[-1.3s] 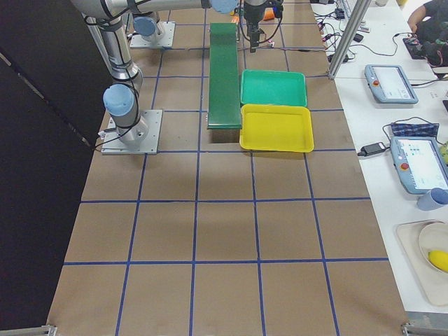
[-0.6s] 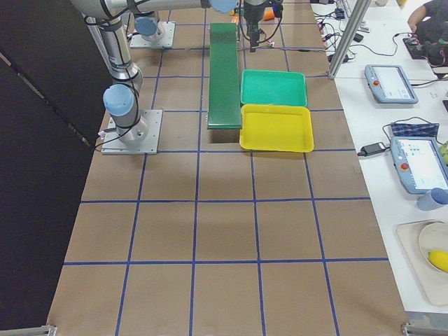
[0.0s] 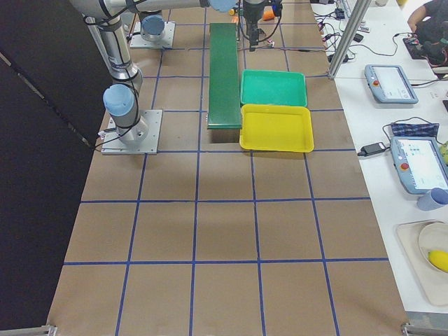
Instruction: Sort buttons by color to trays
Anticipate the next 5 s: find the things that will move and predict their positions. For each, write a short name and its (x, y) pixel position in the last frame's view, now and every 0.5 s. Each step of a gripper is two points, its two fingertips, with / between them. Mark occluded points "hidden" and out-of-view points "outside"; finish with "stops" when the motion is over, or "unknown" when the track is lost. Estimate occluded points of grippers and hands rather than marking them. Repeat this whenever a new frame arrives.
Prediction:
robot's left gripper: outside (235, 3)/(234, 8) (236, 12)/(234, 17) (235, 18)/(233, 22) (234, 21)/(233, 25) (234, 22)/(233, 25) (233, 23)/(232, 26) (234, 22)/(232, 26) (235, 19)/(233, 24) stops

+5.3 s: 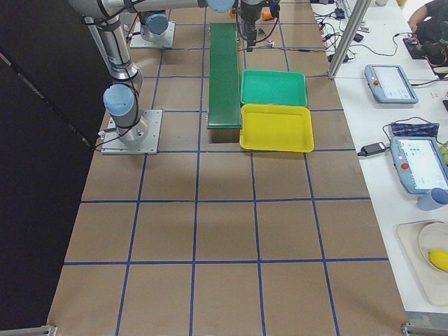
plain orange cylinder: (269, 15) (269, 15) (269, 15) (269, 15) (269, 15) (269, 15) (269, 15) (269, 15) (268, 14) (263, 13) (248, 13)
robot's left gripper: (234, 11)/(232, 17) (230, 10)/(229, 16) (225, 22)/(224, 28) (229, 16)/(229, 23) (245, 1)/(247, 7) outside/(264, 5) (269, 2)/(269, 9) (267, 10)/(269, 17) (264, 14)/(267, 20) (264, 12)/(265, 15) (252, 8)/(256, 11)
robot's right gripper: (247, 37)/(249, 51) (247, 37)/(249, 51) (246, 37)/(249, 52) (246, 37)/(249, 51) (246, 37)/(249, 52) (246, 37)/(249, 52) (243, 43)/(246, 58) (227, 54)/(229, 68) (208, 64)/(214, 78) (209, 71)/(223, 80) (209, 76)/(227, 80)

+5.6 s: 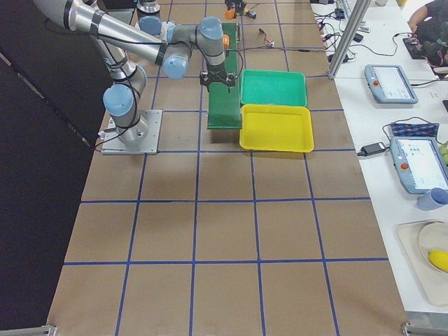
plain orange cylinder: (231, 13) (228, 21) (226, 28) (227, 30) (227, 32) (227, 34) (227, 35) hidden hidden hidden hidden
robot's left gripper: (228, 16)/(234, 20) (219, 30)/(225, 34) (221, 20)/(232, 27) (230, 5)/(239, 13) outside/(249, 6) (246, 0)/(246, 8) (248, 6)/(244, 12) (252, 8)/(246, 14) (252, 14)/(247, 19) stops
robot's right gripper: (210, 91)/(229, 92) (210, 94)/(228, 96) (209, 95)/(227, 98) (212, 97)/(230, 100) (213, 101)/(231, 101) stops

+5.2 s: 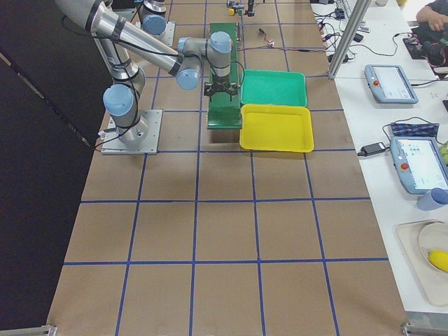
yellow push button: (251, 13) (238, 18) hidden hidden hidden hidden hidden hidden hidden hidden hidden
robot's left gripper: (247, 15)/(247, 18) (237, 19)/(237, 23) (225, 27)/(226, 31) (228, 22)/(229, 30) (241, 2)/(243, 9) (241, 1)/(242, 7) (240, 4)/(240, 10) stops

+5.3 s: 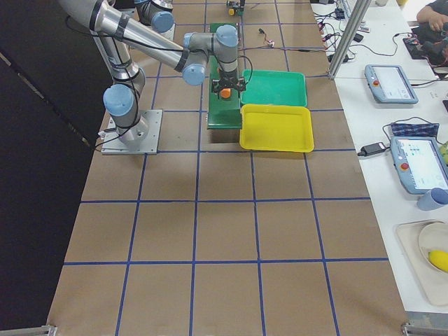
orange cylinder with white print: (225, 90) (225, 92) (225, 93) (225, 96) (225, 98) (225, 100) (225, 103) (226, 105) (226, 108) (226, 110) (226, 113)
green push button: (240, 10) (240, 10) (241, 9) (239, 12) (234, 17) (231, 21) hidden hidden hidden hidden hidden
robot's left gripper: (240, 8)/(240, 14) (240, 9)/(239, 15) (240, 10)/(239, 15) (242, 11)/(242, 16) (233, 18)/(235, 24) (226, 28)/(227, 35) (231, 14)/(234, 22) outside outside (234, 0)/(229, 5) (233, 4)/(229, 8)

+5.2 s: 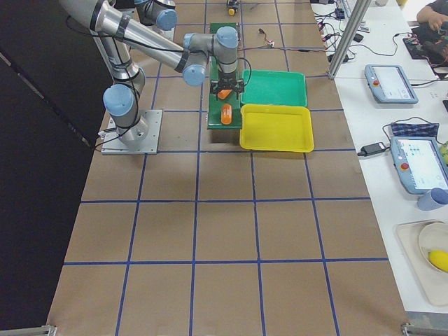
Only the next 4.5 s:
orange cylinder with white print: (226, 114) (226, 117) (225, 128) (224, 141) (222, 148) (219, 153) stops
plain orange cylinder: (225, 92) (225, 94) (225, 96) (225, 98) (225, 100) (223, 102) (223, 104) (223, 106) (222, 109) (222, 111)
green push button: (232, 4) (232, 3) (231, 3) (231, 3) (230, 9) (229, 19) (228, 25) hidden hidden hidden
robot's left gripper: (233, 5)/(230, 8) (233, 6)/(231, 8) (233, 2)/(232, 4) (233, 4)/(233, 6) (231, 12)/(231, 15) (228, 24)/(229, 28) (225, 29)/(227, 33) (231, 18)/(233, 26) (236, 2)/(237, 9) (233, 0)/(230, 6)
robot's right gripper: (218, 100)/(236, 99) (218, 100)/(236, 99) (218, 100)/(236, 100) (217, 101)/(236, 100) (217, 101)/(236, 100) (217, 101)/(236, 100) (217, 100)/(236, 101) (220, 98)/(238, 101) (226, 93)/(240, 101) (230, 91)/(237, 103)

